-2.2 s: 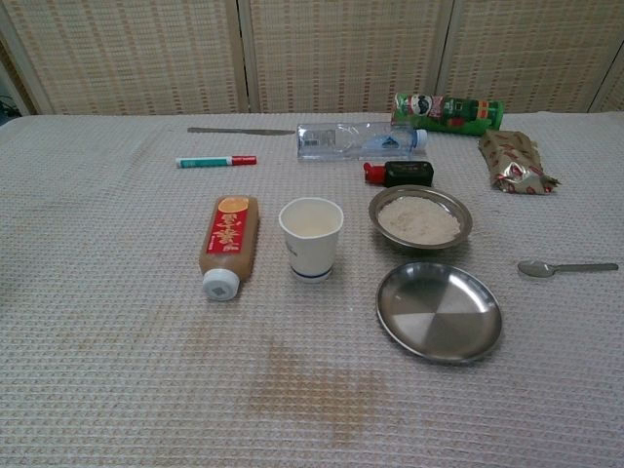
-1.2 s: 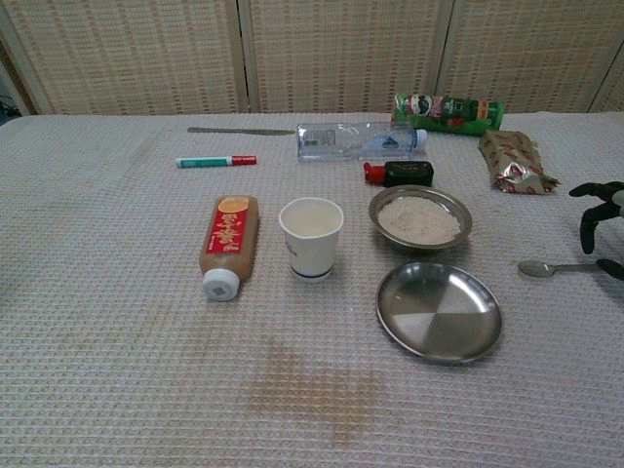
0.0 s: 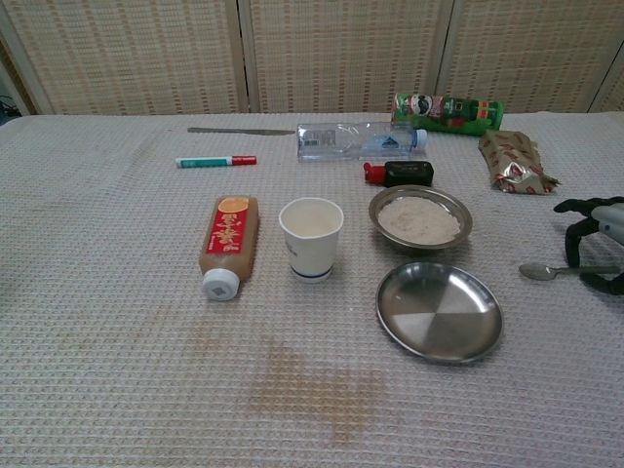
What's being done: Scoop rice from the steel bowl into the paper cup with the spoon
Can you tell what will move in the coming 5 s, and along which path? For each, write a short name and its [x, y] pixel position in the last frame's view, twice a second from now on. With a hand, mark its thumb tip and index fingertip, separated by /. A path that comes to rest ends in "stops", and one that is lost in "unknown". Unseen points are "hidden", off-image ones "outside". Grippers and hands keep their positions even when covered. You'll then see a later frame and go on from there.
small metal spoon: [566, 271] [566, 271] [558, 245] [521, 198] [461, 169] [436, 188] [425, 205] [430, 214] [436, 205] [410, 189] [361, 185]
five-fingered robot hand: [581, 276]/[573, 266] [581, 275]/[574, 266] [573, 249]/[567, 239] [538, 197]/[531, 188] [481, 159]/[474, 151] [454, 177]/[447, 169] [439, 200]/[433, 191] [441, 214]/[434, 206] [452, 201]/[445, 195] [429, 188]/[422, 180] [381, 183]/[374, 175]

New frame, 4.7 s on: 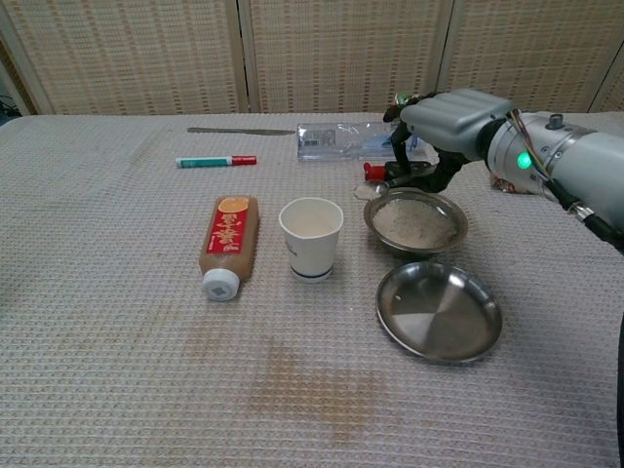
small metal spoon: [393, 182] [339, 186] [340, 190] [329, 184] [318, 183] [304, 187] [308, 186] [338, 183] [383, 199] [421, 283] [431, 309]
five-fingered robot hand: [413, 181]/[406, 173] [360, 184]/[353, 176] [358, 184]/[351, 177] [344, 175]/[334, 167] [330, 173]/[320, 164] [313, 175]/[303, 167] [316, 174]/[307, 165] [349, 174]/[341, 164] [398, 196]/[394, 185] [432, 286]/[424, 276] [458, 314]/[430, 289]

